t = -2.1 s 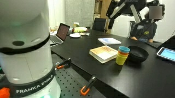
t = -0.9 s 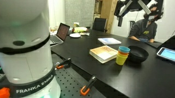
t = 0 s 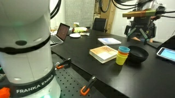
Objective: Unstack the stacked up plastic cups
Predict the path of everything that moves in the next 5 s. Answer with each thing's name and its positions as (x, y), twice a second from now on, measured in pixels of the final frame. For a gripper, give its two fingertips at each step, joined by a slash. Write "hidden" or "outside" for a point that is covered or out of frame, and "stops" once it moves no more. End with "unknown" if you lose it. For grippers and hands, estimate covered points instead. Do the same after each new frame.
blue plastic cup: (123, 53) (123, 53) (123, 53) (123, 52) (122, 51) (124, 51) (130, 48) (137, 45) (143, 42) (145, 53) (147, 64)
black robot gripper: (128, 41)/(145, 45) (126, 41)/(140, 44) (124, 47)/(138, 50) (125, 49)/(133, 51) (127, 50)/(129, 51) (128, 49)/(130, 49) (136, 45)/(137, 45) (143, 41)/(145, 42) (151, 37)/(153, 38) (152, 50)/(154, 51) (153, 63)/(155, 63)

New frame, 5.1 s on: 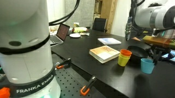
blue plastic cup: (148, 66) (151, 70) stops
orange plastic cup: (125, 55) (125, 55) (125, 55) (125, 55) (125, 55) (125, 55) (125, 55) (125, 55) (125, 54) (126, 51) (132, 47)
yellow plastic cup: (124, 58) (124, 58) (124, 58) (124, 58) (124, 58) (124, 58) (124, 58) (124, 58) (124, 57) (125, 54) (131, 51)
black robot gripper: (153, 64)/(155, 65) (150, 64)/(161, 67) (143, 49)/(163, 53) (130, 39)/(148, 42) (129, 41)/(144, 46) (128, 46)/(141, 51) (125, 50)/(137, 56) (126, 53)/(134, 57) (129, 55)/(131, 55) (131, 52)/(132, 53) (138, 48)/(140, 49)

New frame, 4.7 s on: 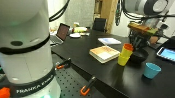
orange plastic cup: (127, 49) (135, 46) (135, 52) (133, 58) (131, 64) (131, 65) (131, 65) (131, 65) (130, 65) (131, 62) (134, 57)
yellow plastic cup: (126, 52) (134, 50) (134, 56) (132, 62) (130, 67) stops
black robot gripper: (132, 50)/(134, 51) (141, 47)/(142, 48) (141, 53)/(143, 54) (139, 60)/(140, 61) (136, 66)/(137, 67) (133, 64)/(141, 71) (132, 61)/(143, 69) (133, 62)/(140, 67) (135, 64)/(137, 66) (137, 62)/(138, 63) (140, 56)/(142, 57)

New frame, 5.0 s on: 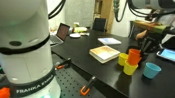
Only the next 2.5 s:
orange plastic cup: (134, 57) (148, 54) (150, 64) (149, 73) (148, 75) (147, 75)
black robot gripper: (140, 56)/(142, 57) (156, 53)/(158, 54) (157, 64)/(159, 66) (154, 72)/(158, 75) (148, 67)/(159, 76) (145, 62)/(162, 74)

